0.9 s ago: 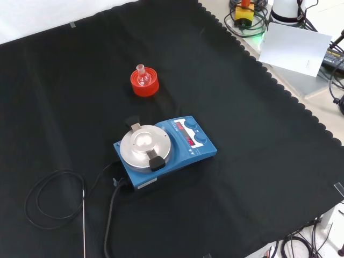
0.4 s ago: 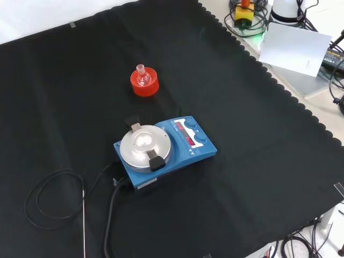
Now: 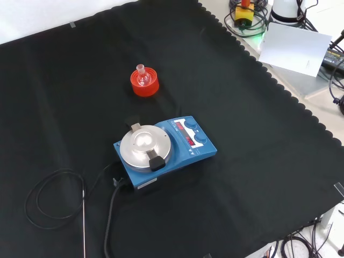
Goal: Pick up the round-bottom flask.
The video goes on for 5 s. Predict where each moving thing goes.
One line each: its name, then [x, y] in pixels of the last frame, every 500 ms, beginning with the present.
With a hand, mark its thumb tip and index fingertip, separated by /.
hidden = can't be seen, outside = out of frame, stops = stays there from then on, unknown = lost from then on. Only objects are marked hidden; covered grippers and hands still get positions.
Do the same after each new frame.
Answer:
white five-fingered robot hand: outside outside outside [147, 23]/[118, 17] [149, 38]/[119, 32] [146, 40]/[117, 34] [154, 66]/[124, 61] [152, 69]/[124, 64] [151, 72]/[123, 68] [148, 74]/[121, 70] [147, 74]/[125, 69]

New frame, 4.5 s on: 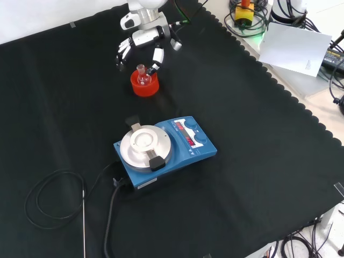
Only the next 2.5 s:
clear glass round-bottom flask: [143, 76] [143, 76] [143, 76] [142, 76] [140, 74] [139, 67]
white five-fingered robot hand: [148, 74]/[121, 70] [147, 74]/[125, 69] [145, 73]/[128, 69] [144, 73]/[131, 69] [145, 71]/[133, 67] [145, 63]/[132, 60]

